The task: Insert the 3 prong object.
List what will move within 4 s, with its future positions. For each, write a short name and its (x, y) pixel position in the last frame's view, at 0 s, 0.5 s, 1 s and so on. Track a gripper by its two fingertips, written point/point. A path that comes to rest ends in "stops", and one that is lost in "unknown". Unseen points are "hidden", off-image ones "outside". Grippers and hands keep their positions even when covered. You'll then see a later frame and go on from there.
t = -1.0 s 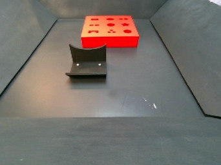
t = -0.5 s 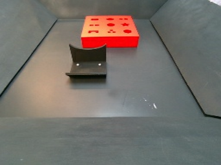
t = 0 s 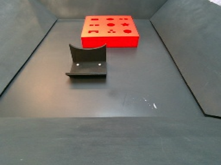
brown three-prong peg: hidden hidden hidden (112, 3) (112, 9) (112, 14) (112, 20) (111, 26) (111, 28)
robot gripper: outside outside outside outside outside outside (106, 17)/(115, 14) (105, 24)/(114, 21) (106, 27)/(114, 23)

